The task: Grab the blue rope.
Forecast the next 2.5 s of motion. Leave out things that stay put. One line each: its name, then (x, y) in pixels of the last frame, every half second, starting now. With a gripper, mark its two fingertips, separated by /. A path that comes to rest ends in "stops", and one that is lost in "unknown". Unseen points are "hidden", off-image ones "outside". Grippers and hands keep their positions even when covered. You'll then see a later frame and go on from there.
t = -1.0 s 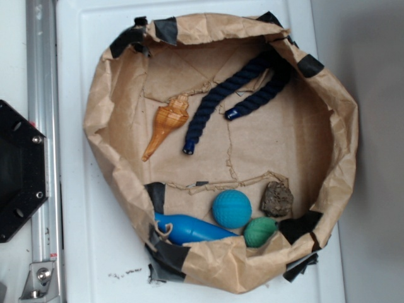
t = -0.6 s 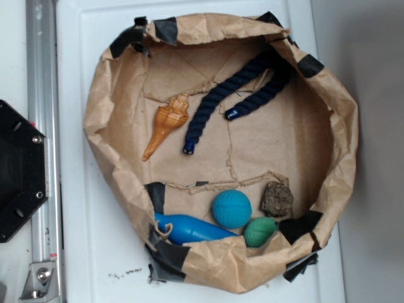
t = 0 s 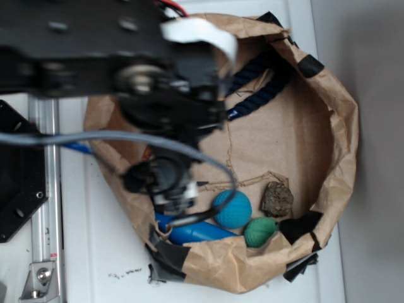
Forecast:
black robot gripper: (150, 117)/(160, 163) (181, 87)/(197, 126) (219, 77)/(239, 109) (234, 77)/(252, 104) (244, 77)/(259, 102) (251, 77)/(263, 101)

